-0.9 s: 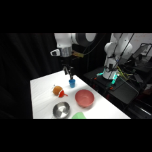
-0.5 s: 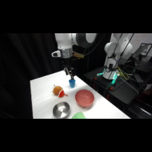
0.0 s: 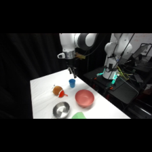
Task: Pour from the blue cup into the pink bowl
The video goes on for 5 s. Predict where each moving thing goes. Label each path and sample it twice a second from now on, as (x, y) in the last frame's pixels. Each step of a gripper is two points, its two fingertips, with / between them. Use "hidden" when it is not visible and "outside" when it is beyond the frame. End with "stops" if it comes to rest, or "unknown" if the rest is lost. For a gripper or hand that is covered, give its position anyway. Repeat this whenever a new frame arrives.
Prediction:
blue cup: (72, 83) (72, 83) (72, 83) (72, 83) (72, 84) (72, 84) (73, 80) (76, 80) (86, 89) (92, 93) (96, 92)
gripper: (71, 73)/(75, 78) (73, 75)/(77, 79) (74, 79)/(77, 84) (73, 82)/(76, 86) (73, 85)/(74, 87) (73, 85)/(73, 86) (72, 81)/(72, 81) (78, 82)/(78, 82) (90, 90)/(90, 90) (97, 94)/(97, 94) (99, 89)/(99, 89)

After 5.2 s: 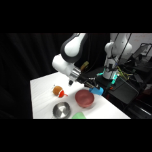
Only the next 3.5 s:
blue cup: (97, 90) (96, 90) (87, 86) (75, 80) (68, 78) (64, 78) (66, 81) (67, 83)
gripper: (99, 88)/(99, 88) (98, 87)/(99, 87) (90, 85)/(91, 85) (77, 80)/(77, 80) (65, 74)/(65, 74) (63, 78)/(63, 78) (65, 83)/(65, 84) (67, 85)/(67, 85)

